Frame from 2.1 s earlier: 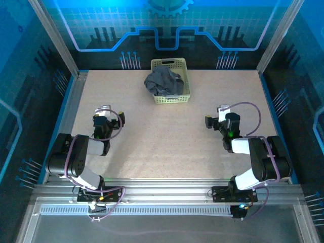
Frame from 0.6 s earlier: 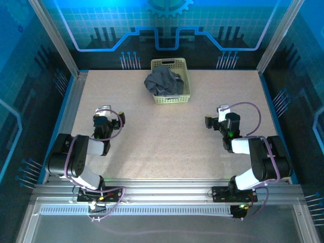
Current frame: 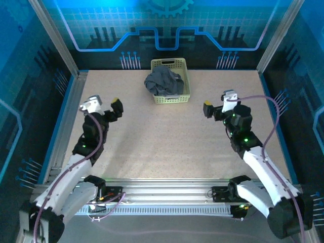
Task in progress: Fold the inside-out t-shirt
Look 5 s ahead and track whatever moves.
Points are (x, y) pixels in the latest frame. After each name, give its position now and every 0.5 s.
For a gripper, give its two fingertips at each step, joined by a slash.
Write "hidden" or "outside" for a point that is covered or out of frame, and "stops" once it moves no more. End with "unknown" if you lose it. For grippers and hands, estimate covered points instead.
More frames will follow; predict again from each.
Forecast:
dark grey t-shirt: (164, 82) (164, 82) (164, 82) (164, 82) (165, 83) (166, 80) (165, 65) (153, 104) (156, 130) stops
robot's left gripper: (97, 104)/(116, 99) (99, 119)/(114, 109) (121, 119)/(136, 114) (121, 123)/(137, 118) (121, 123)/(137, 118) (121, 122)/(136, 118) (119, 123)/(134, 118) (113, 120)/(128, 114) (121, 124)/(136, 117) (123, 125)/(138, 119) (122, 127)/(137, 121)
robot's right gripper: (207, 101)/(227, 98) (209, 103)/(227, 106) (168, 89)/(184, 87) (158, 89)/(173, 86) (163, 91)/(172, 90) (168, 78)/(169, 78) (167, 48)/(169, 47) (169, 76)/(170, 75) (165, 113)/(178, 107) (179, 81)/(194, 79) (186, 90)/(196, 90)

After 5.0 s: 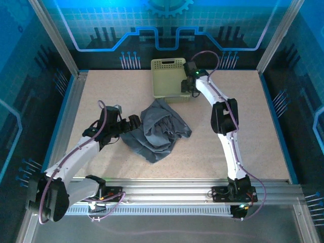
dark grey t-shirt: (156, 131) (156, 131) (156, 131) (156, 131) (156, 131) (156, 131) (156, 131) (156, 131) (156, 131) (157, 131) (165, 129)
pale green plastic basket: (171, 81) (199, 84) (220, 88) (220, 88) (220, 88) (232, 86) (246, 84) stops
robot's left gripper: (122, 127)/(137, 121) (122, 127)/(137, 121) (122, 128)/(137, 121) (122, 128)/(137, 122) (123, 129)/(138, 123) (123, 129)/(138, 123) (123, 131)/(138, 124) (118, 137)/(133, 131) (127, 138)/(133, 136) (131, 131)/(131, 131) (130, 126)/(130, 126)
robot's right gripper: (185, 90)/(196, 90) (219, 98)/(227, 101) (237, 98)/(248, 103) (217, 84)/(232, 88) (175, 89)/(189, 88) (195, 87)/(208, 89) (208, 83)/(221, 87) (182, 99)/(198, 98) (166, 149)/(178, 142) (159, 153)/(167, 148) (167, 142)/(168, 142)

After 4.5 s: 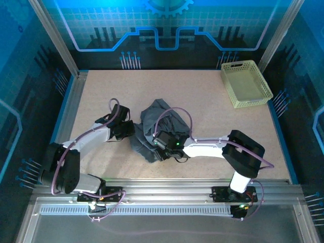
dark grey t-shirt: (157, 131) (165, 129) (173, 126) (174, 129) (172, 134) (171, 136) (173, 120) (173, 118) (171, 129) (170, 134) (170, 134)
robot's left gripper: (131, 131)/(131, 131) (130, 126)/(131, 126) (140, 108)/(140, 108) (130, 117)/(130, 117) (121, 123)/(122, 123) (121, 124)/(121, 124) (111, 107)/(111, 107) (103, 108)/(103, 108) (103, 121)/(103, 121) stops
robot's right gripper: (159, 153)/(167, 148) (167, 142)/(167, 142) (186, 108)/(187, 108) (175, 107)/(176, 106) (182, 131)/(194, 127) (186, 150)/(193, 149) (208, 111)/(209, 111) (180, 110)/(184, 109) (195, 129)/(209, 126) (192, 140)/(204, 138) (197, 140)/(197, 140)

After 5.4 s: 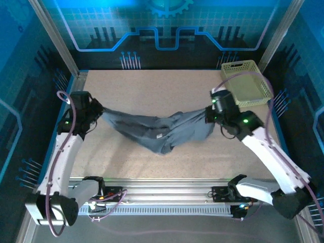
dark grey t-shirt: (163, 128) (163, 92) (166, 129) (167, 120) (169, 121) (170, 123) (168, 126) (165, 130) (164, 123) stops
robot's left gripper: (98, 107)/(99, 107) (45, 76)/(45, 76) (94, 68)/(94, 68) (108, 92)/(108, 92) (92, 97)/(92, 97) (46, 93)/(46, 93) (64, 67)/(64, 67) (110, 84)/(110, 84) (100, 83)/(111, 71) (115, 115)/(128, 105) (125, 137)/(138, 130)
robot's right gripper: (211, 109)/(212, 109) (269, 65)/(270, 65) (229, 74)/(230, 73) (220, 88)/(220, 88) (237, 95)/(237, 95) (289, 79)/(289, 79) (264, 55)/(265, 56) (213, 70)/(214, 70) (203, 67)/(219, 68) (198, 99)/(214, 101) (189, 134)/(202, 136)

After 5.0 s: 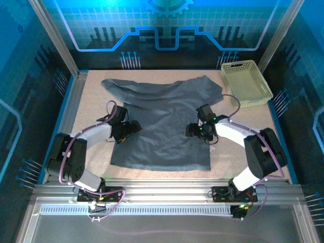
dark grey t-shirt: (164, 123) (166, 121) (166, 120) (166, 120) stops
robot's left gripper: (125, 137)/(138, 130) (135, 139)/(147, 131) (127, 139)/(142, 133) (130, 154)/(146, 150) (143, 147)/(161, 148) (161, 151)/(173, 161) (165, 156)/(172, 162) (168, 158)/(170, 160) (169, 158)/(170, 159) (164, 159)/(169, 165) (165, 161)/(169, 165)
robot's right gripper: (189, 134)/(202, 136) (199, 119)/(211, 124) (192, 129)/(206, 130) (193, 149)/(207, 151) (201, 130)/(215, 135) (208, 136)/(222, 141) (207, 139)/(221, 144) stops

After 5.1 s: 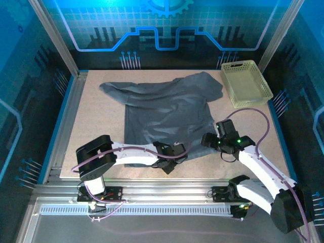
robot's left gripper: (165, 161)/(169, 165) (168, 159)/(169, 160) (171, 153)/(172, 154) (170, 152)/(170, 152) (171, 152)/(171, 152) (168, 151)/(171, 152) (167, 148)/(174, 152) (159, 147)/(168, 152) (158, 148)/(169, 153) (160, 148)/(174, 157) (163, 142)/(173, 148)
robot's right gripper: (205, 140)/(220, 145) (204, 141)/(218, 145) (192, 148)/(206, 149) (181, 157)/(193, 153) (181, 155)/(194, 150) (185, 147)/(187, 146) (182, 146)/(185, 145) (181, 160)/(186, 157) (181, 157)/(182, 157) (181, 150)/(181, 150) (181, 148)/(181, 148)

